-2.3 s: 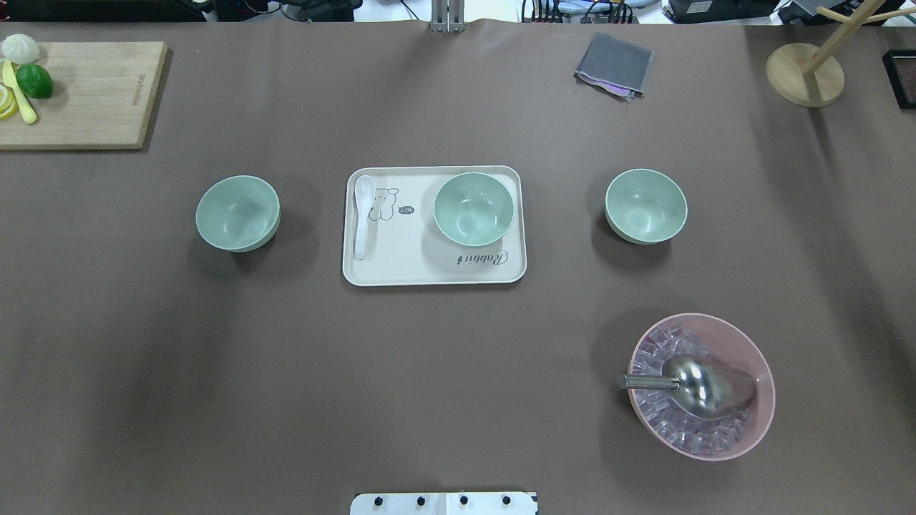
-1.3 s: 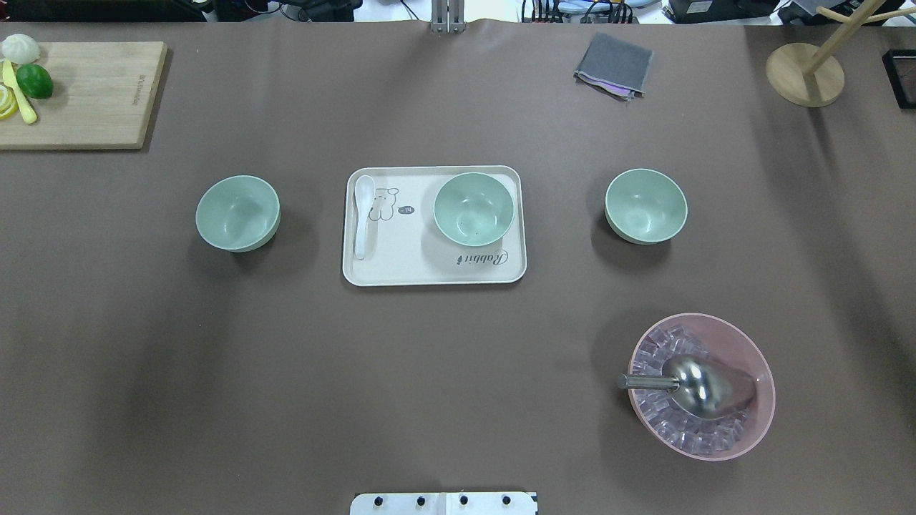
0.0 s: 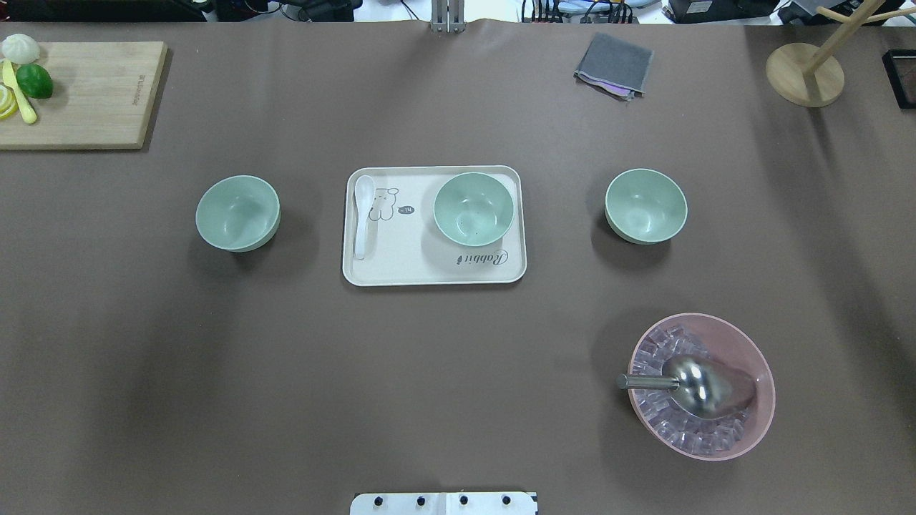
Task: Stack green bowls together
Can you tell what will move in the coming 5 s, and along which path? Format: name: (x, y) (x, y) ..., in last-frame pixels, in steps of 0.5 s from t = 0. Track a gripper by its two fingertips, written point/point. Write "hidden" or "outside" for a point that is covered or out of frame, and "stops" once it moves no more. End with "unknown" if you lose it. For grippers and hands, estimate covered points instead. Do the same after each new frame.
green bowl: (238, 213) (238, 213) (238, 213) (238, 213) (238, 213) (238, 213) (238, 213) (235, 201) (235, 183) (257, 148) (267, 141)
robot's left gripper: outside outside outside outside (59, 139)/(111, 143) (164, 191)/(216, 196) (181, 209)/(226, 213) (209, 217)/(213, 217) (202, 186)/(204, 186) (224, 157)/(226, 157) (230, 152)/(232, 152)
robot's right gripper: outside outside outside outside outside (903, 143)/outside (884, 144)/outside (863, 142)/outside (818, 138)/(874, 138) (714, 160)/(768, 156) (667, 188)/(716, 185)

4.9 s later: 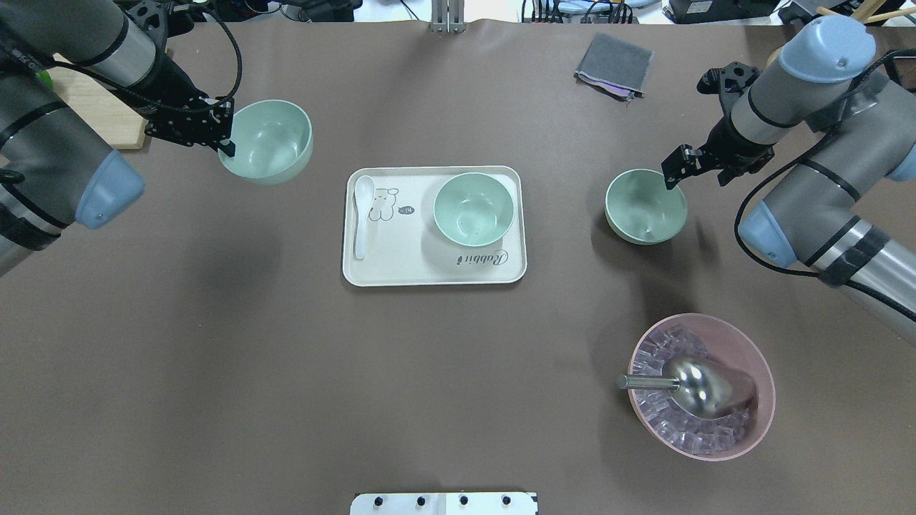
green bowl: (266, 142) (272, 138) (291, 138) (337, 145) (410, 150) (466, 161) (485, 179) (483, 184) (480, 189) (478, 194) (476, 199)
green bowl: (646, 206) (646, 206) (647, 198) (653, 173) (666, 149) (677, 136) stops
robot's left gripper: (229, 152)/(232, 152) (232, 151)/(234, 151) (242, 149)/(244, 148) (288, 161)/(290, 160) (365, 172)/(368, 171) (435, 184)/(437, 183) (441, 192)/(443, 191) (437, 192)/(439, 192) (435, 199)/(437, 198) (438, 208)/(440, 207) (432, 202)/(445, 198)
robot's right gripper: (670, 185)/(719, 182) (658, 207)/(703, 203) (672, 200)/(681, 199) (683, 180)/(686, 180) (704, 147)/(707, 147) (712, 139)/(715, 139) stops

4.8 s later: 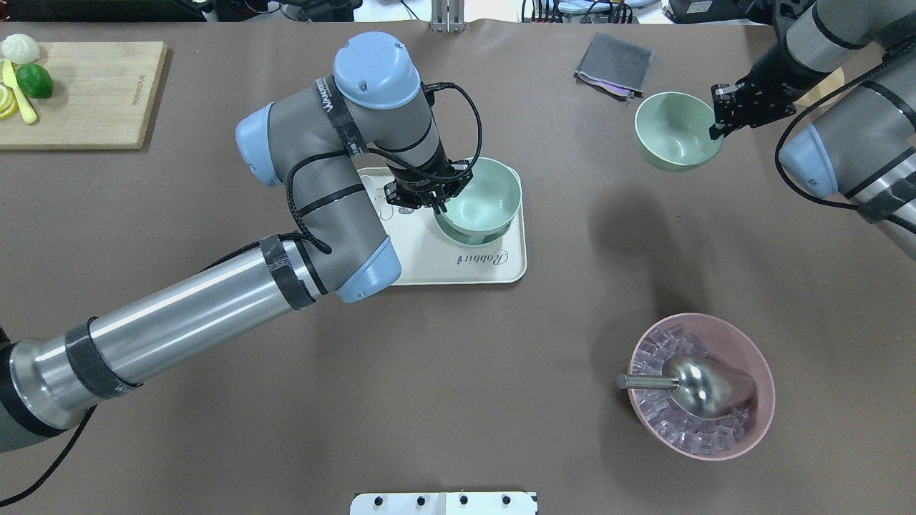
green bowl: (678, 132) (677, 130) (657, 117) (592, 120) (525, 165) (488, 190) (482, 189) (479, 189) (477, 189) (477, 196) (477, 197)
robot's left gripper: (438, 207)/(441, 206) (416, 201)/(453, 191) (381, 185)/(434, 174) (282, 154)/(340, 148) (234, 139)/(293, 135) stops
robot's right gripper: (713, 136)/(715, 136) (713, 136)/(715, 136) (692, 122)/(694, 122) (638, 119)/(640, 119) (552, 173)/(554, 173) (530, 188)/(532, 188) (526, 188)/(528, 188) (522, 188)/(524, 188) (519, 189)/(522, 189) (505, 191)/(528, 191) (491, 185)/(543, 187)

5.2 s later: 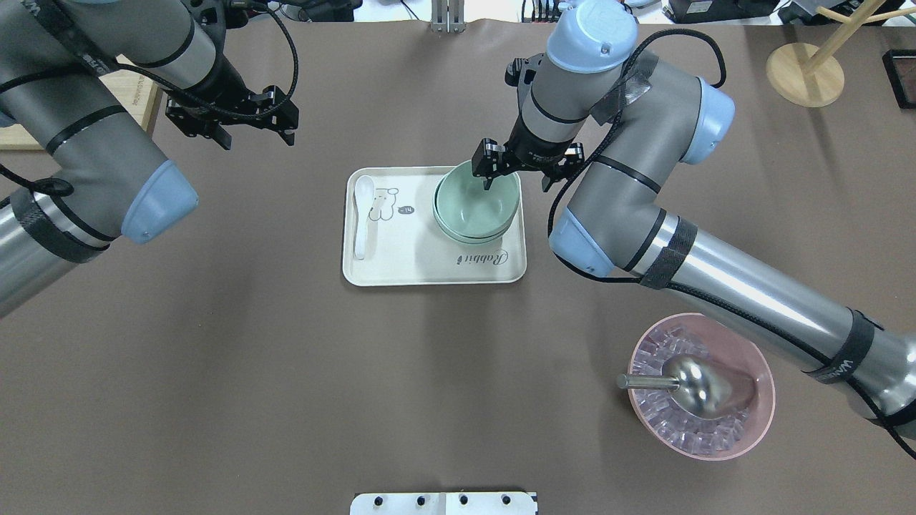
robot's left gripper: (232, 144)/(290, 140) (232, 143)/(289, 140) (231, 143)/(289, 140) (215, 138)/(273, 135) (128, 119)/(188, 120) outside/(40, 109) outside outside outside outside outside
robot's right gripper: (490, 185)/(543, 186) (489, 184)/(542, 186) (492, 171)/(545, 174) (535, 143)/(590, 150) (664, 134)/(721, 132) (833, 140)/(892, 134) outside outside outside outside outside

